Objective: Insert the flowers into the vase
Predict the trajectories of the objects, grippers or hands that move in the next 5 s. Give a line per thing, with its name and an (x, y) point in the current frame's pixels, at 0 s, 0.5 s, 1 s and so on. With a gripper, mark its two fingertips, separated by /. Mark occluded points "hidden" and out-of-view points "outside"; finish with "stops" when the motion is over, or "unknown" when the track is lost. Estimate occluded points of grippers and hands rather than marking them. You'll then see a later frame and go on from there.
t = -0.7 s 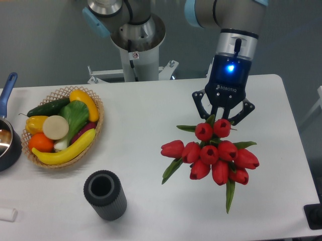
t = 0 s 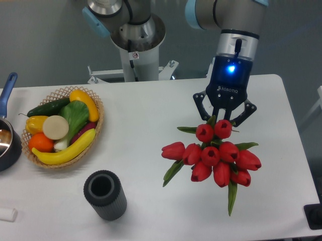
red tulip bouquet: (213, 158) (194, 162) (153, 161) (96, 147) (65, 144) (55, 156) (54, 164) (61, 175) (70, 186) (77, 187) (87, 189)
gripper: (220, 143)/(211, 141) (218, 144)/(209, 142) (177, 157)/(168, 153) (120, 154)/(113, 148) (95, 161)/(91, 154) (84, 173)/(80, 166) (79, 176)/(75, 169) (84, 182)/(80, 175) (89, 190)/(86, 183) (93, 189)/(89, 182) (101, 192)/(94, 181)

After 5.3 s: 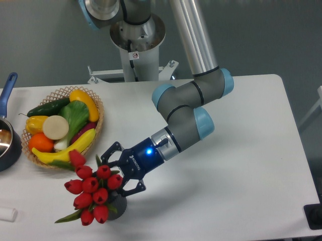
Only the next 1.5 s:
gripper: (104, 195)/(95, 178) (117, 197)/(99, 167) (153, 176)/(129, 154) (240, 116)/(207, 112)

